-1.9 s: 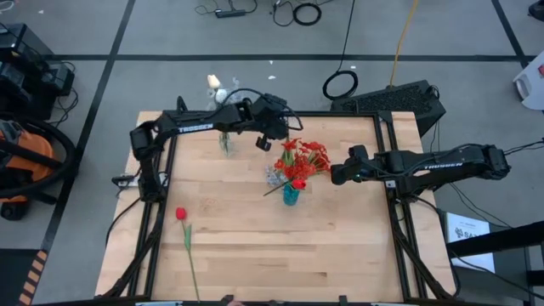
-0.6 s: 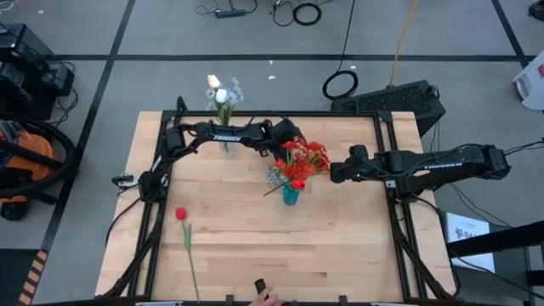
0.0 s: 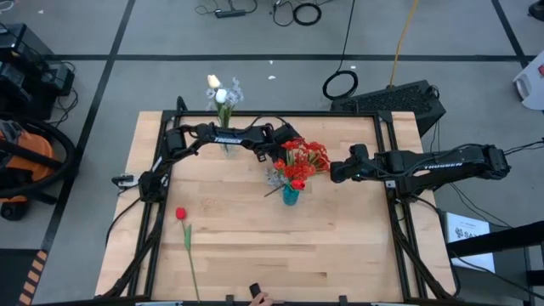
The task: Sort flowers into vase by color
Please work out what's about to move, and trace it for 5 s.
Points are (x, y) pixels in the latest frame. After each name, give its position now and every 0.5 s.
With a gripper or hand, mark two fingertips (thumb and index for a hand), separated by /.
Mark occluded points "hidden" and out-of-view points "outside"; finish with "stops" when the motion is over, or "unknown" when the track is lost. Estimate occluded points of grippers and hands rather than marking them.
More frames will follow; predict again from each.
pale blue flower bunch: (280, 167) (281, 164) (277, 148) (274, 129) (271, 107) (269, 86) (242, 87) (247, 126) (253, 175) (255, 208) (247, 194)
small black handheld device: (256, 292) (241, 295) (230, 297) (224, 297) hidden hidden hidden hidden hidden hidden hidden
human hand: (264, 294)/(272, 300) (247, 296)/(257, 300) (238, 296)/(248, 301) (233, 297)/(243, 301) outside outside outside outside outside outside outside
robot's left gripper: (285, 149)/(284, 149) (279, 141)/(279, 141) (276, 133)/(276, 133) (277, 120)/(277, 120) (280, 94)/(280, 94) (260, 66)/(260, 66) (215, 64)/(215, 64) (219, 105)/(219, 105) (224, 147)/(224, 147) (242, 195)/(242, 195) (231, 195)/(231, 195)

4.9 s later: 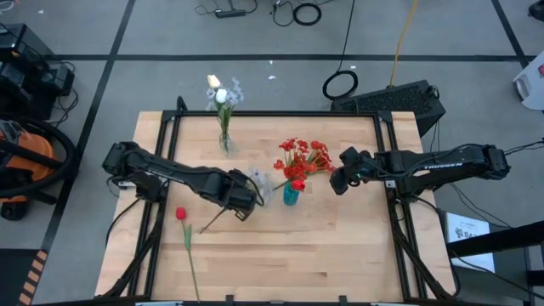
pale blue flower bunch: (246, 195) (252, 190) (250, 186) (250, 186) (249, 184) (241, 132) (228, 102) (217, 95) (213, 97) (210, 100) (212, 104)
robot's left gripper: (233, 197)/(233, 197) (238, 195)/(238, 195) (233, 192)/(238, 195) (231, 195)/(235, 199) (231, 199)/(232, 200) (232, 163)/(233, 163) (242, 112)/(242, 112) (224, 111)/(225, 111) (215, 108)/(216, 109) (216, 114)/(216, 114) (215, 113)/(215, 113)

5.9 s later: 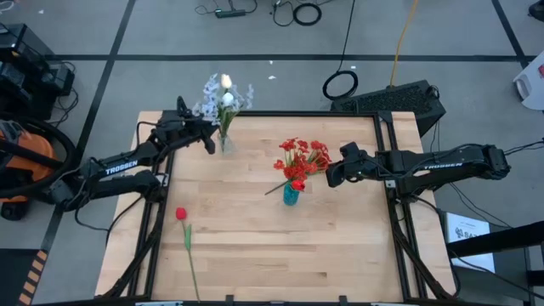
pale blue flower bunch: (215, 110) (215, 116) (215, 118) (214, 120) (215, 121) (217, 123) stops
red tulip: (188, 244) (188, 244) (188, 244) (188, 244) (188, 244) (188, 244) (188, 244) (188, 244) (188, 244) (204, 231) (223, 210)
robot's left gripper: (220, 122)/(221, 123) (221, 128)/(222, 130) (221, 131)/(222, 133) (220, 130)/(222, 134) (217, 128)/(222, 134) (202, 132)/(208, 137) (213, 158)/(219, 161) (208, 196)/(216, 197) (184, 232)/(194, 232) (186, 242)/(195, 242) (229, 220)/(230, 220)
robot's right gripper: (329, 166)/(329, 166) (329, 166)/(329, 166) (328, 164)/(328, 164) (327, 163)/(327, 163) (327, 153)/(327, 153) (327, 152)/(328, 152) (335, 147)/(335, 147) (336, 158)/(336, 158) (336, 166)/(336, 165) stops

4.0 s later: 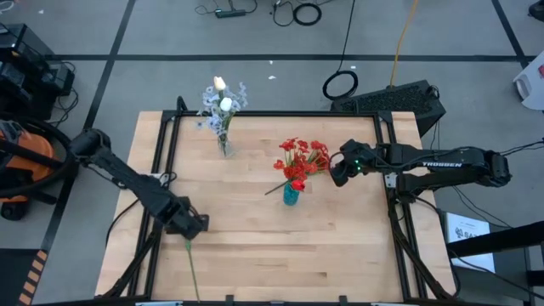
red tulip: (188, 244) (204, 231) (223, 210) (249, 168) (258, 154) (263, 158) (268, 161) (272, 163) (275, 165) (279, 167) (284, 176)
robot's left gripper: (184, 232)/(194, 232) (186, 242)/(195, 242) (229, 220)/(230, 220) (252, 162)/(252, 163) (264, 159)/(265, 159) (265, 161)/(265, 162) (270, 163)/(270, 163) (275, 166)/(276, 166) (275, 164)/(275, 165) (281, 170)/(281, 171) (287, 180)/(287, 181)
robot's right gripper: (336, 166)/(336, 165) (336, 167)/(336, 167) (336, 167)/(336, 167) (335, 169)/(335, 169) (334, 174)/(334, 174) (333, 173)/(333, 173) (333, 173)/(333, 173) (333, 173)/(333, 173) (333, 173)/(333, 173) (332, 174)/(333, 174) (328, 179)/(328, 179)

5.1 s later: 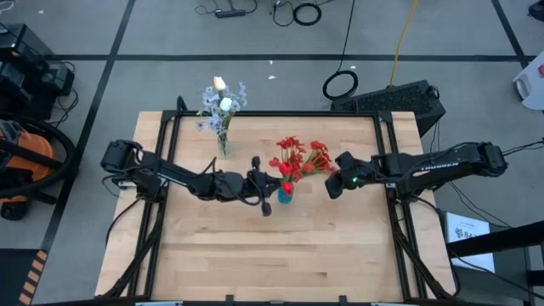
red flower bunch: (305, 166) (305, 166) (305, 166) (305, 166) (305, 166) (304, 163) (301, 159) (304, 153) (313, 145) (312, 150) (310, 159)
robot's left gripper: (287, 181)/(287, 182) (286, 182)/(287, 187) (280, 175)/(283, 185) (254, 162)/(258, 171) (237, 152)/(242, 161) (233, 145)/(237, 154) stops
robot's right gripper: (328, 181)/(328, 181) (328, 186)/(328, 186) (329, 184)/(329, 184) (323, 183)/(325, 183) (309, 176)/(316, 179) (301, 172)/(308, 177) (300, 168)/(309, 171) (306, 158)/(315, 160) (315, 149)/(319, 148) (320, 162)/(321, 161) (315, 166)/(318, 164)

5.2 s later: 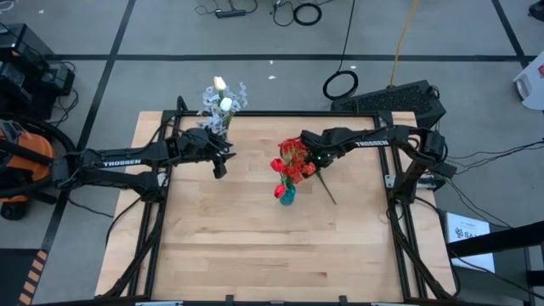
red flower bunch: (309, 162) (308, 162) (305, 164) (327, 159) (345, 150) (345, 142) (333, 147) (321, 162) (311, 178) (303, 179) (296, 176)
robot's right gripper: (314, 168)/(318, 166) (316, 175)/(322, 171) (319, 179)/(322, 177) (345, 170)/(346, 170) (360, 175)/(360, 175) (341, 152)/(341, 152) (329, 158)/(329, 158) (315, 179)/(315, 179) (299, 184)/(299, 184) (295, 179)/(295, 179) (291, 181)/(291, 181)

